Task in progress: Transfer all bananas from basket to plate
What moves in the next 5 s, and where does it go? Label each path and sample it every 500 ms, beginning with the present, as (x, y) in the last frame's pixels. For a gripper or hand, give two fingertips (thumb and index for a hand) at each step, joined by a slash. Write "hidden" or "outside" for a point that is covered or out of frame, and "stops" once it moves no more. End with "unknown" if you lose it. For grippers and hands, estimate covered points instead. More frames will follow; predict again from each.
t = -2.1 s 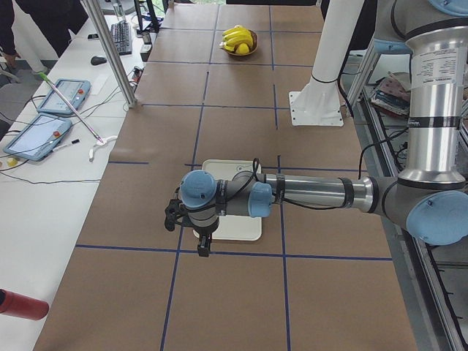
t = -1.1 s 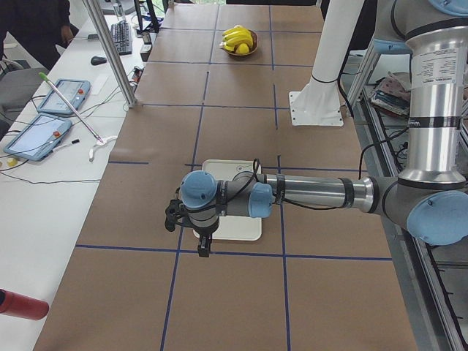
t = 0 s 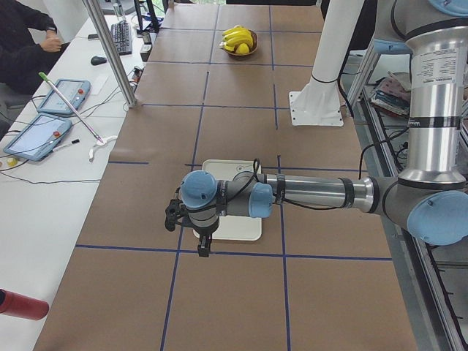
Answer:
human hand on the left: (58, 40)/(62, 45) (90, 32)/(94, 38) (95, 33)/(99, 38) (95, 35)/(101, 39) (98, 36)/(104, 39) stops
human hand on the right: (50, 38)/(56, 41) (97, 26)/(103, 26) (103, 24)/(109, 24) (104, 24)/(109, 25) (105, 26)/(110, 27) stops
robot's right gripper: outside outside (235, 14)/(232, 7) (243, 25)/(239, 20) (247, 33)/(243, 29) (247, 37)/(244, 33) (247, 38)/(244, 34) (247, 39)/(244, 34) stops

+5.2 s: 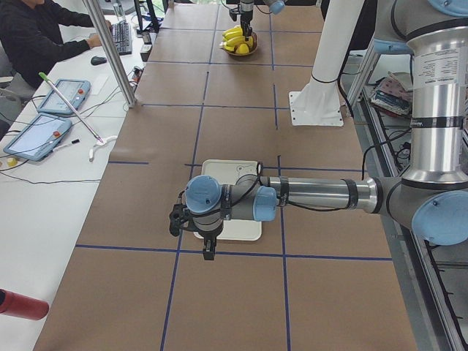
yellow banana: (241, 39) (241, 39) (242, 36) (245, 30) (244, 27) (238, 28) (236, 34) (240, 44) (246, 51) (249, 54) (252, 57)
robot's left gripper: (212, 253)/(215, 227) (212, 253)/(215, 227) (212, 253)/(214, 226) (211, 253)/(214, 226) (210, 250)/(212, 223) (200, 229)/(204, 204) (195, 172)/(197, 150) (202, 107)/(202, 86) (218, 77)/(217, 56) (230, 63)/(230, 42) (237, 61)/(236, 40)
robot's right gripper: (247, 42)/(245, 38) (246, 44)/(244, 40) (246, 43)/(244, 40) (248, 39)/(245, 36) (254, 23)/(252, 21) (246, 25)/(244, 23) (240, 37)/(240, 36) (246, 47)/(245, 48) (251, 54)/(250, 55) (254, 56)/(253, 57) (258, 58)/(257, 59)

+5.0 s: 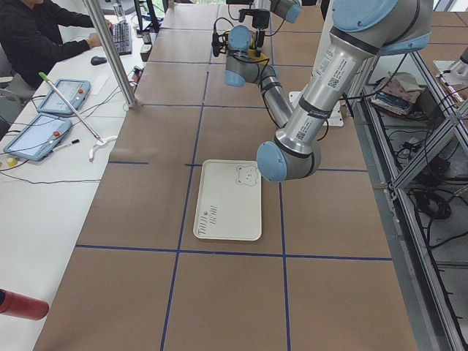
yellow banana: (252, 57) (253, 58) (253, 60) (252, 65) (247, 84) (235, 135) (228, 175) (229, 195) (230, 214) stops
robot's left gripper: (236, 60)/(236, 40) (240, 60)/(240, 41) (241, 57)/(241, 50) (242, 58)/(242, 51) (233, 80)/(232, 73) (215, 131)/(214, 125) (215, 186)/(214, 179) (217, 209)/(215, 202) (217, 219)/(216, 212) (214, 219)/(211, 206) (197, 218)/(197, 198)
robot's right gripper: (258, 58)/(257, 59) (258, 57)/(257, 58) (257, 56)/(256, 57) (258, 50)/(255, 54) (255, 47)/(252, 51) (249, 46)/(247, 49) (248, 46)/(247, 49) (248, 45)/(247, 48) (247, 44)/(246, 48) (247, 44)/(245, 47) (249, 41)/(248, 43)

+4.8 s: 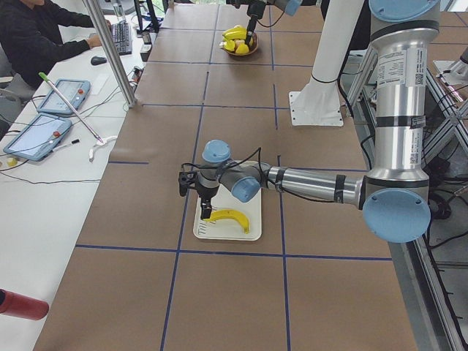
robot's left gripper: (203, 217)/(202, 198) (191, 222)/(193, 201) (184, 225)/(192, 204) (185, 216)/(193, 195) (196, 185)/(199, 163) (203, 175)/(205, 153) stops
robot's right gripper: (248, 42)/(247, 46) (247, 39)/(248, 39) (248, 34)/(248, 31) (249, 31)/(247, 26) (247, 30)/(245, 23) (247, 33)/(245, 26) (249, 38)/(246, 30) (249, 39)/(246, 33) (248, 41)/(246, 35) (247, 39)/(246, 36) (247, 32)/(246, 29)

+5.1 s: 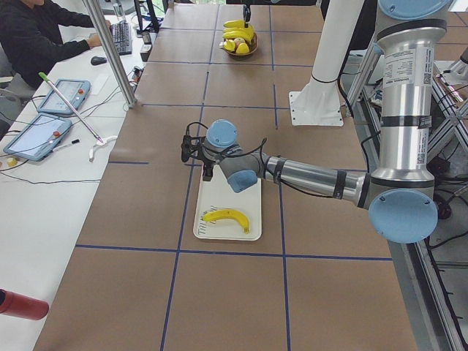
yellow banana: (240, 26) (237, 34) (234, 41) (240, 53) (248, 62) (249, 63) (250, 65) (250, 67) (247, 72) (243, 77) (238, 96)
robot's left gripper: (205, 175)/(207, 154) (204, 161)/(205, 139) (209, 117)/(207, 96) (222, 92)/(219, 72) (232, 78)/(229, 58) (239, 70)/(236, 51) (244, 69)/(241, 51) (245, 64)/(243, 56) (245, 65)/(244, 57) (243, 70)/(242, 62) (229, 95)/(228, 87)
robot's right gripper: (247, 29)/(246, 27) (241, 23)/(240, 22) (239, 39)/(238, 39) (251, 58)/(250, 58) (256, 63)/(254, 64) (258, 65)/(256, 65) (259, 65)/(257, 66) (259, 65)/(257, 66) (260, 64)/(257, 65) (261, 61)/(257, 62) (257, 57)/(254, 59)

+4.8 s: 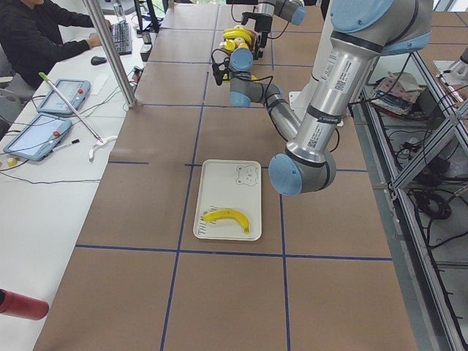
yellow banana: (241, 80) (232, 123) (228, 161) (225, 193) (224, 196) stops
robot's left gripper: (234, 83)/(233, 75) (224, 126)/(223, 119) (217, 177)/(216, 170) (218, 196)/(215, 189) (220, 200)/(216, 190) (220, 178)/(215, 161) (220, 148)/(217, 130) (224, 134)/(220, 117) (224, 126)/(220, 108) (225, 121)/(220, 103) (226, 121)/(221, 103)
robot's right gripper: (259, 58)/(256, 60) (253, 56)/(250, 58) (252, 57)/(249, 58) (251, 57)/(249, 58) (250, 56)/(248, 57) (246, 51)/(245, 50) (245, 45)/(245, 39) (240, 37)/(242, 27) stops

